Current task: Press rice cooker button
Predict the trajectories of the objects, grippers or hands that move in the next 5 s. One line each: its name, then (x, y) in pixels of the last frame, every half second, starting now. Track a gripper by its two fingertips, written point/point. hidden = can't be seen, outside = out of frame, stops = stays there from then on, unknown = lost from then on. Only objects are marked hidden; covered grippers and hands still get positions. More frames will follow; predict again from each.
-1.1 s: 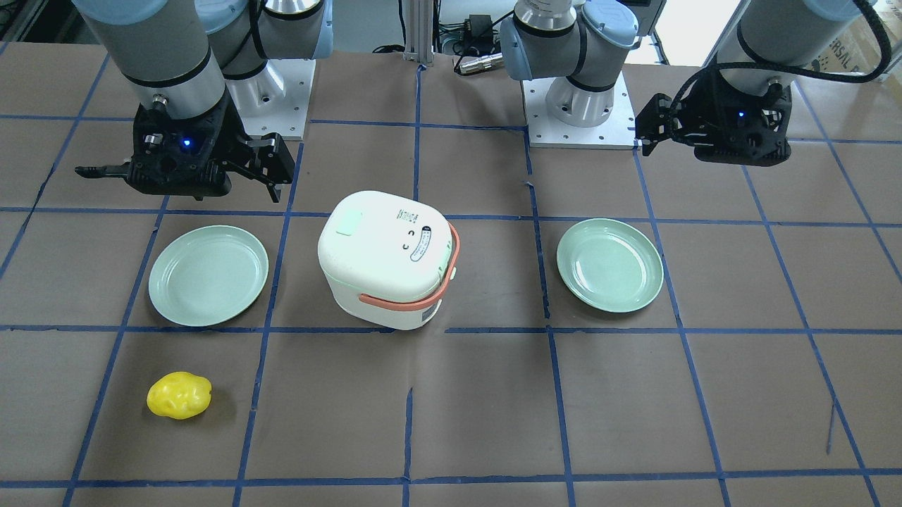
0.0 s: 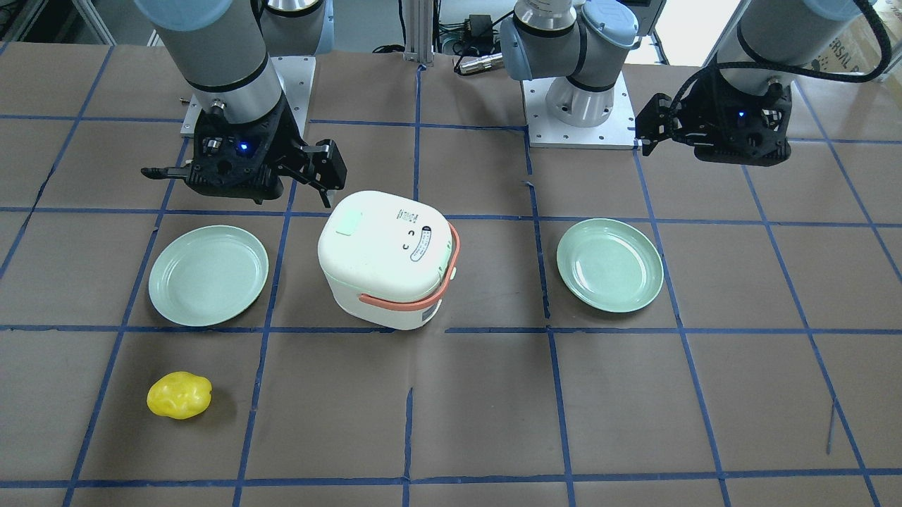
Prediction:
robot's right gripper: (325, 203)/(262, 199) (347, 208)/(303, 201) (348, 202)/(339, 201) (353, 215)/(345, 214) (352, 226)/(343, 225) stops

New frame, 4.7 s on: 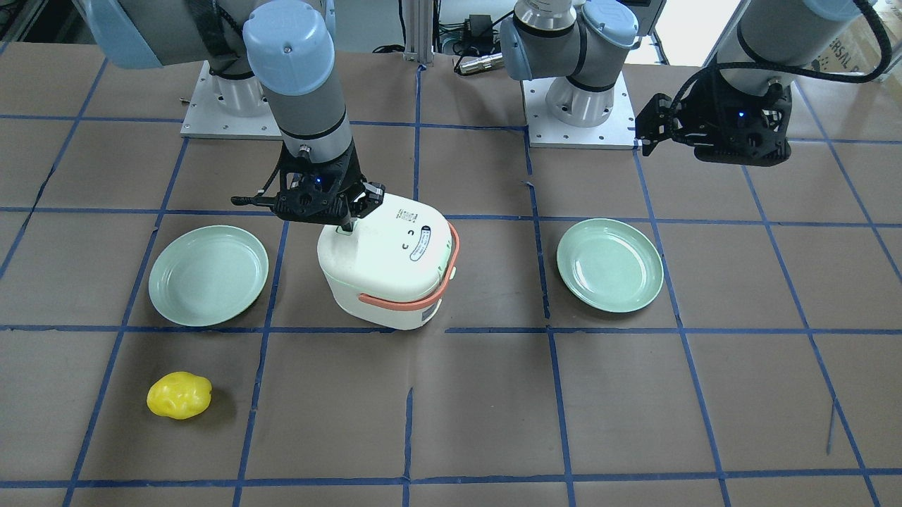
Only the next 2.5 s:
robot's right gripper: (347, 228)/(345, 227) (346, 226)/(343, 226) (334, 214)/(319, 212) (280, 217)/(208, 207) (256, 220)/(181, 214) (265, 208)/(193, 204)

